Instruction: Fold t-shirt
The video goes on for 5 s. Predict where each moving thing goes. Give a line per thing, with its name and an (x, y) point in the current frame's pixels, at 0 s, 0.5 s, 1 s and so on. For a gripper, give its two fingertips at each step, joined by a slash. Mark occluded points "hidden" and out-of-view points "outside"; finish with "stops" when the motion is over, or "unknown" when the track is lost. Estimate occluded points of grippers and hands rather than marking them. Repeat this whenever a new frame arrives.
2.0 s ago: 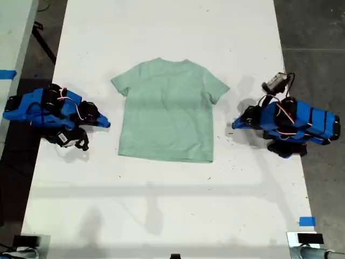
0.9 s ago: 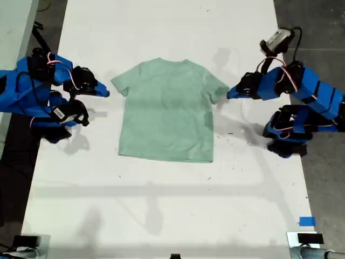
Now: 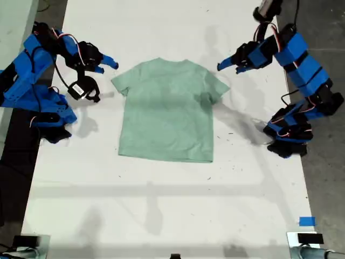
mint green t-shirt: (168, 109) (168, 109) (168, 109) (176, 107) (178, 106) (176, 107) (175, 109) (173, 110) (173, 111) (173, 111) (166, 107)
robot's left gripper: (105, 72)/(115, 70) (105, 72)/(115, 69) (105, 72)/(115, 70) (105, 72)/(115, 69) (105, 72)/(115, 69) (105, 73)/(115, 70) (104, 73)/(114, 71) (106, 74)/(117, 72) (118, 75)/(129, 73) (125, 78)/(136, 77) (126, 77)/(127, 77)
robot's right gripper: (237, 71)/(223, 67) (238, 82)/(224, 81) (234, 88)/(220, 89) (234, 86)/(233, 86) (228, 77)/(227, 77) (195, 84)/(194, 84) (184, 95)/(180, 96) (208, 66)/(198, 66) (219, 77)/(212, 77) (218, 79)/(213, 80) (220, 80)/(216, 80)

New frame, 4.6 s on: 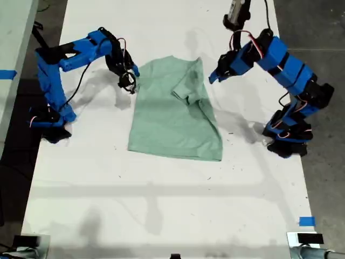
mint green t-shirt: (173, 111) (165, 106) (159, 103) (157, 101) (158, 102) (158, 102) (158, 102) (158, 102) (158, 102) (160, 102) (163, 102)
robot's left gripper: (126, 78)/(137, 77) (125, 77)/(126, 77) (124, 55)/(124, 55) (153, 65)/(154, 65) (165, 66)/(175, 64) (140, 73)/(151, 74) (130, 96)/(141, 101) (123, 101)/(134, 105) stops
robot's right gripper: (219, 79)/(213, 79) (221, 80)/(216, 80) (225, 83)/(221, 83) (226, 87)/(223, 87) (226, 96)/(222, 96) (223, 100)/(218, 100) (218, 106)/(206, 109) (210, 114)/(199, 117) (207, 120)/(204, 121) (206, 120)/(206, 120) (208, 116)/(208, 116)

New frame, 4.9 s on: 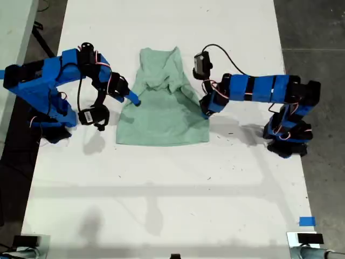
mint green t-shirt: (162, 102) (163, 103) (160, 103) (157, 103) (156, 103) (156, 103) (156, 103) (156, 103) (154, 103) stops
robot's left gripper: (124, 101)/(136, 105) (124, 101)/(135, 105) (124, 101)/(135, 105) (124, 101)/(135, 105) (124, 102)/(135, 105) (123, 102)/(134, 106) (117, 113)/(129, 116) (116, 120)/(127, 122) (119, 118)/(119, 118) (120, 110)/(121, 110) (144, 123)/(147, 124)
robot's right gripper: (207, 116)/(207, 116) (206, 112)/(206, 112) (181, 119)/(181, 119) (173, 126)/(170, 127) (173, 106)/(163, 105) (184, 98)/(177, 98) (192, 93)/(187, 93) (197, 92)/(192, 92) (198, 92)/(194, 92) stops

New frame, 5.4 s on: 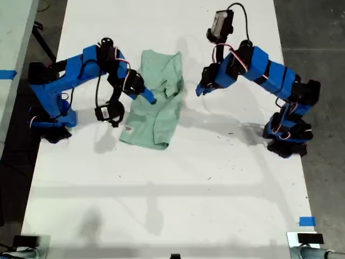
mint green t-shirt: (155, 101) (155, 101) (155, 101) (155, 101) (155, 101) (154, 103) (156, 119) (158, 118) (160, 112) (162, 106) (164, 103)
robot's left gripper: (138, 99)/(152, 104) (113, 115)/(125, 121) (114, 122)/(126, 127) (115, 127)/(126, 132) (118, 132)/(126, 136) (125, 135)/(125, 136) (136, 153)/(137, 154) (139, 159)/(139, 159) (142, 103)/(143, 104) (143, 95)/(143, 96) (136, 82)/(148, 85)
robot's right gripper: (203, 92)/(199, 92) (196, 119)/(188, 120) (183, 133)/(172, 134) (177, 139)/(167, 139) (169, 142)/(159, 143) (173, 141)/(172, 141) (178, 151)/(177, 151) (174, 147)/(173, 147) (171, 103)/(171, 103) (173, 96)/(173, 96) (182, 87)/(170, 86)

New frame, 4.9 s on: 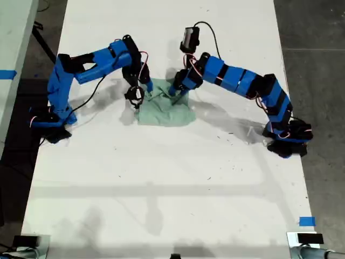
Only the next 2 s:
robot's left gripper: (138, 89)/(149, 91) (112, 50)/(125, 48) (100, 78)/(106, 77) (111, 115)/(112, 115) (109, 120)/(112, 119)
robot's right gripper: (180, 92)/(173, 91) (207, 54)/(197, 51) (244, 82)/(239, 79) (236, 121)/(236, 121) (235, 124)/(234, 124)

